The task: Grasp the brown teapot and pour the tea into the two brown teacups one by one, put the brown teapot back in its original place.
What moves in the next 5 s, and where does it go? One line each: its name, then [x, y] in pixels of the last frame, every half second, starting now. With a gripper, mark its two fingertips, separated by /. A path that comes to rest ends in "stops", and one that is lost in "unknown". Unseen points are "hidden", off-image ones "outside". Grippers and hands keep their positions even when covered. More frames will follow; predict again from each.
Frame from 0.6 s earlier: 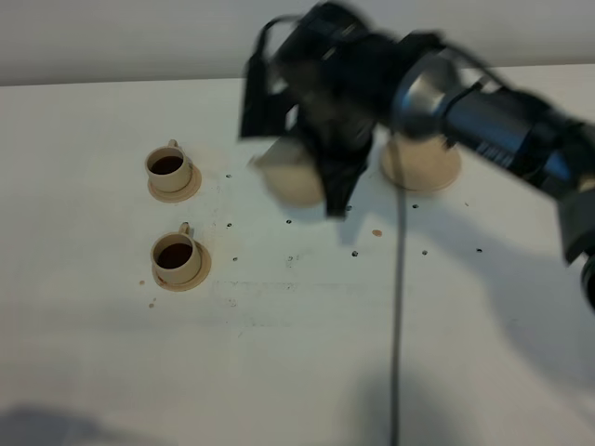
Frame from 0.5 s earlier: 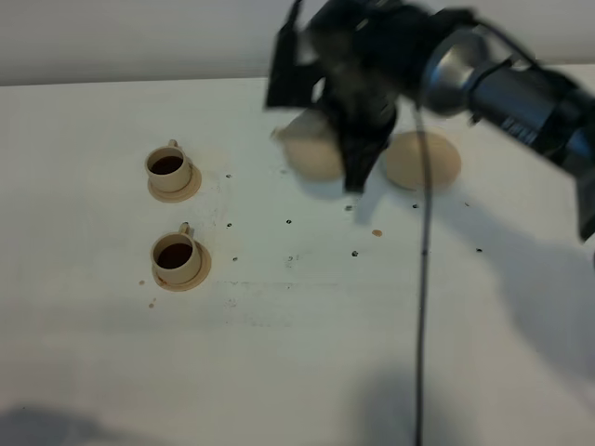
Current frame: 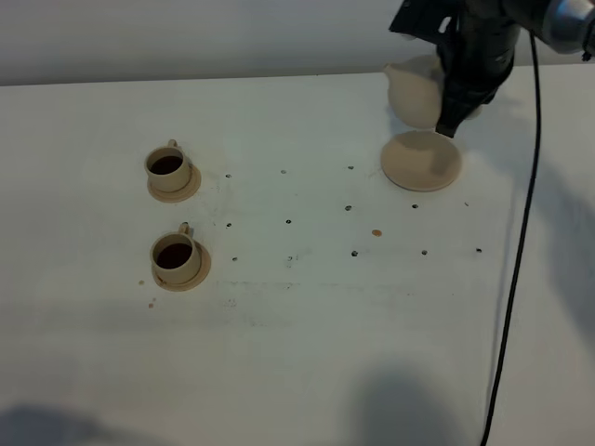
brown teapot: [423, 93] [421, 119] [421, 142] [425, 149] stops
black robot gripper: [443, 136]/[456, 126] [438, 156]/[451, 146] [435, 172]/[449, 163] [439, 177]/[456, 166] [438, 179]/[464, 167] [438, 179]/[472, 163] [440, 124]/[478, 108] outside outside outside outside

